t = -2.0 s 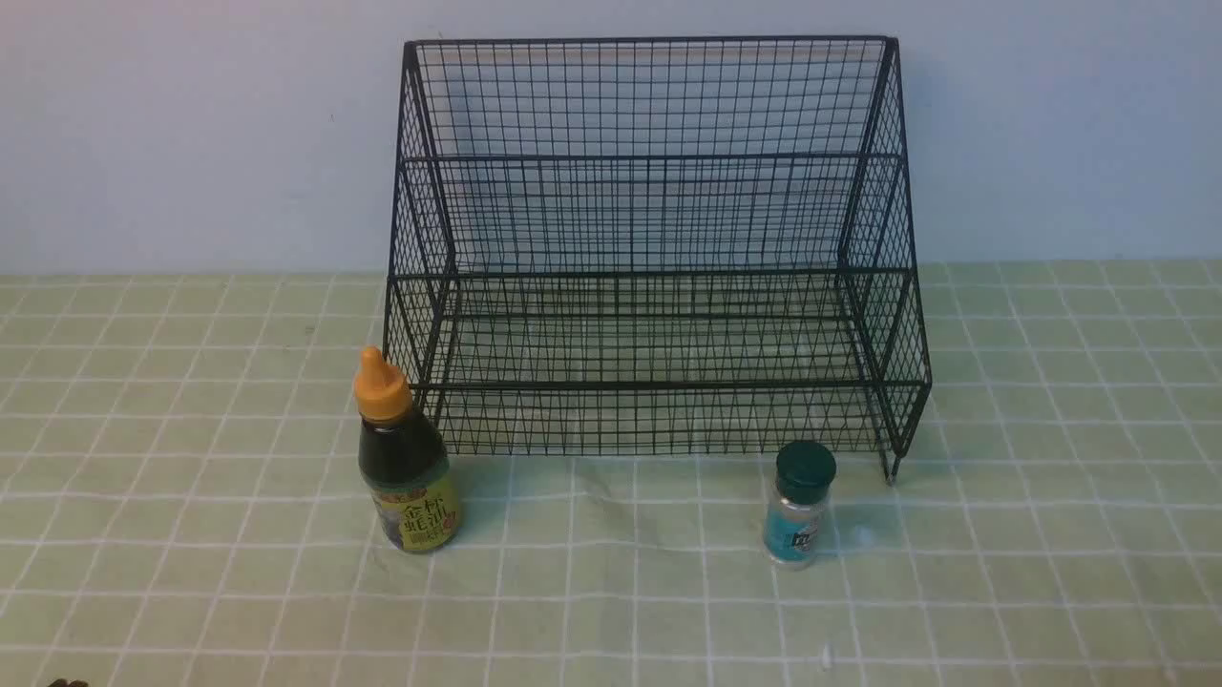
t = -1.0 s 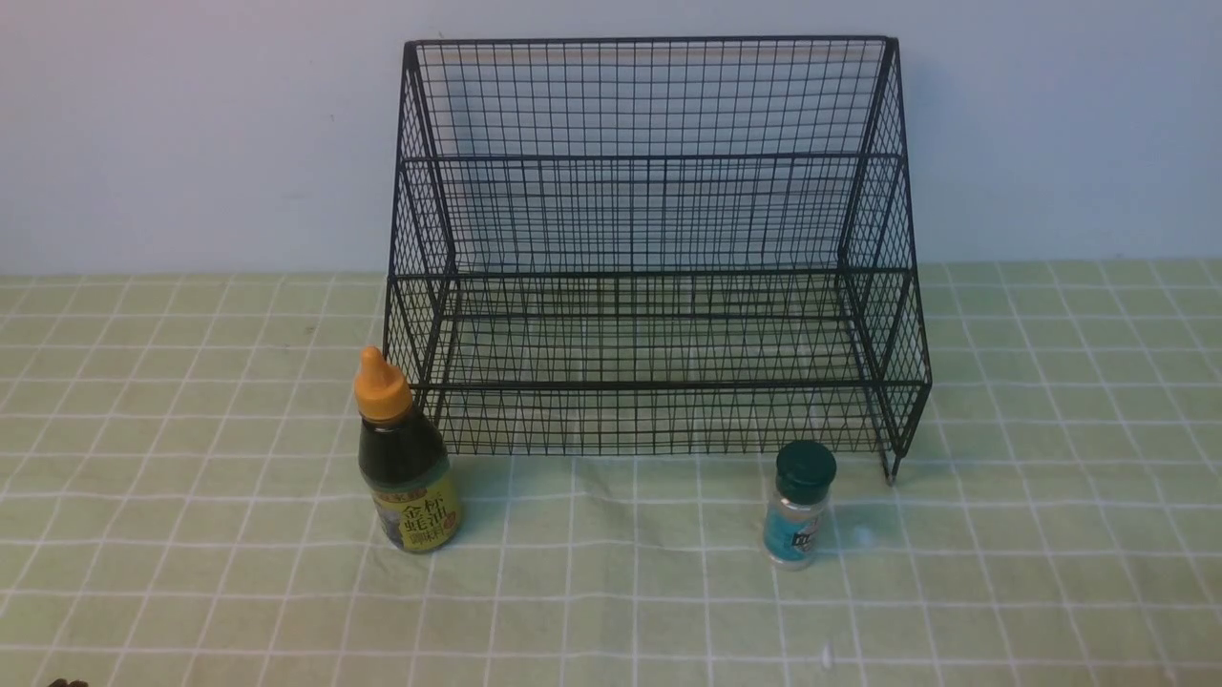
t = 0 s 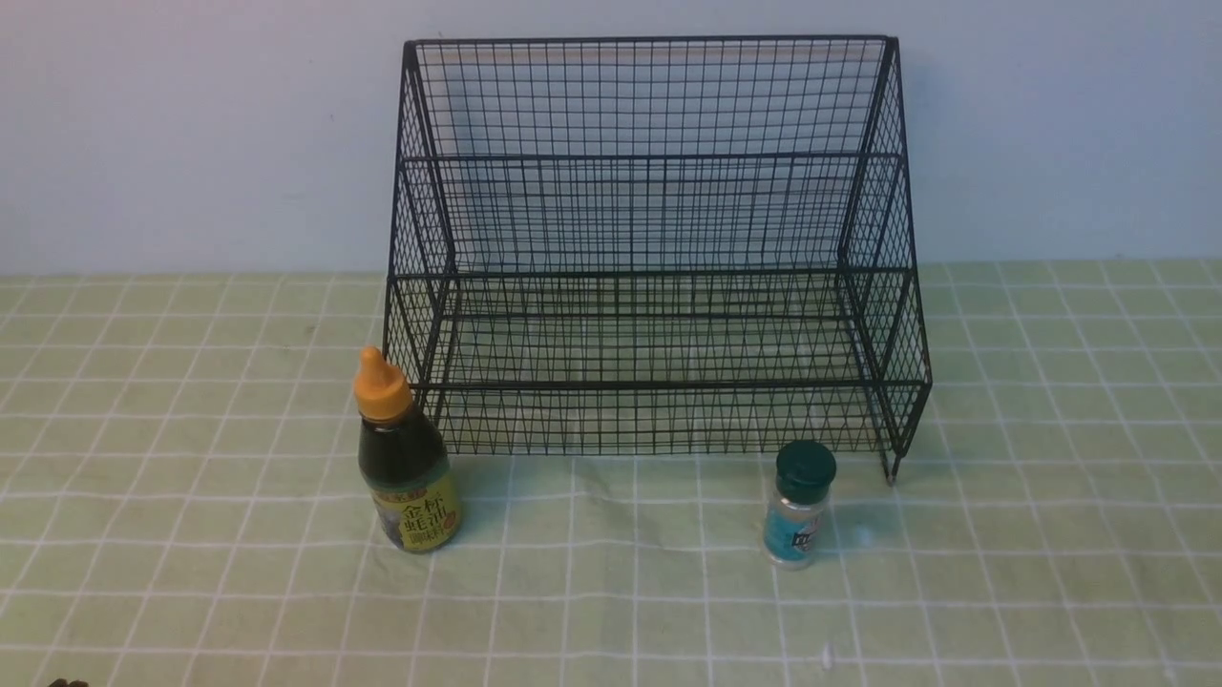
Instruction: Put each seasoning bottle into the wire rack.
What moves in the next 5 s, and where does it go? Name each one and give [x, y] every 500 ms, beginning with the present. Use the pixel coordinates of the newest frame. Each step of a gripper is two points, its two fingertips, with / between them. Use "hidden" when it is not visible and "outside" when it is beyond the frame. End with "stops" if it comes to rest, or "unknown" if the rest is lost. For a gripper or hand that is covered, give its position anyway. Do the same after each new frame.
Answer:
small shaker with dark green cap: [798, 504] [798, 504] [798, 504] [798, 504] [800, 504] [826, 511] [815, 470] [793, 416] [774, 370] stops
robot's right gripper: outside outside [926, 417]/[928, 417] [812, 493]/[873, 477] [771, 489]/[848, 475] [798, 502]/[844, 491] [844, 280]/[898, 265] [773, 298]/[820, 280] [750, 366]/[792, 349] [765, 322]/[836, 293] outside

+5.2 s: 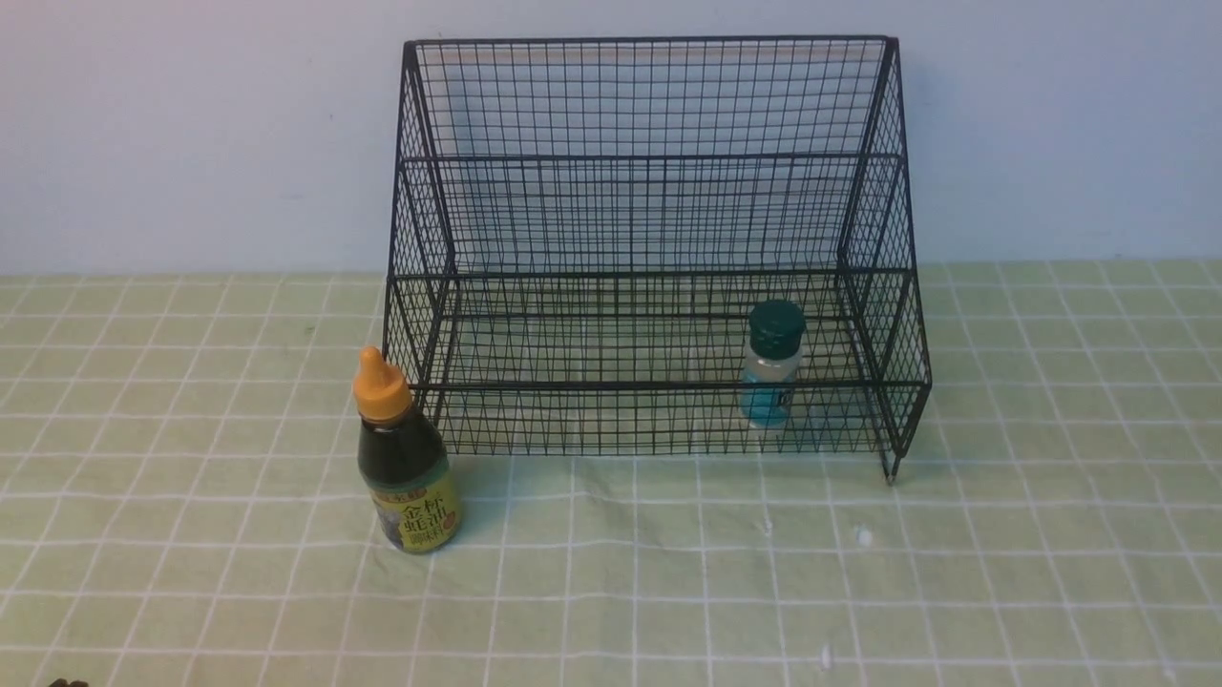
robot's left gripper: outside outside outside outside outside outside [72, 666]/[72, 666] outside [170, 457]/[170, 457] [301, 329]/[302, 330] [313, 358]/[395, 388]

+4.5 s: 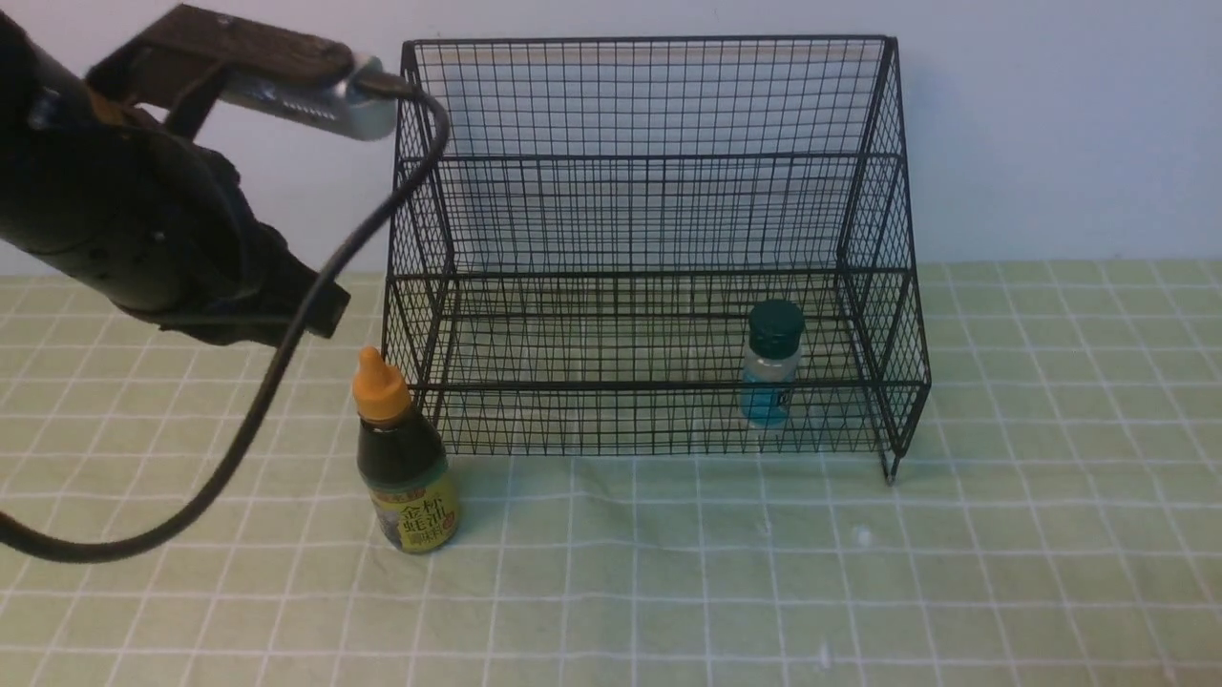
dark sauce bottle with orange cap: [403, 460] [403, 460] [405, 434] [414, 337] [430, 270] [462, 300] [480, 340] stops
robot's left gripper: [304, 332]/[305, 332] [315, 363]/[401, 394] [371, 421]/[419, 431] [307, 250]/[360, 263] [417, 212]/[466, 226] [450, 237]/[494, 253] [460, 298]/[511, 316] [376, 10]/[387, 13] [119, 86]/[119, 86] [92, 378]/[92, 378] [56, 393]/[56, 393]

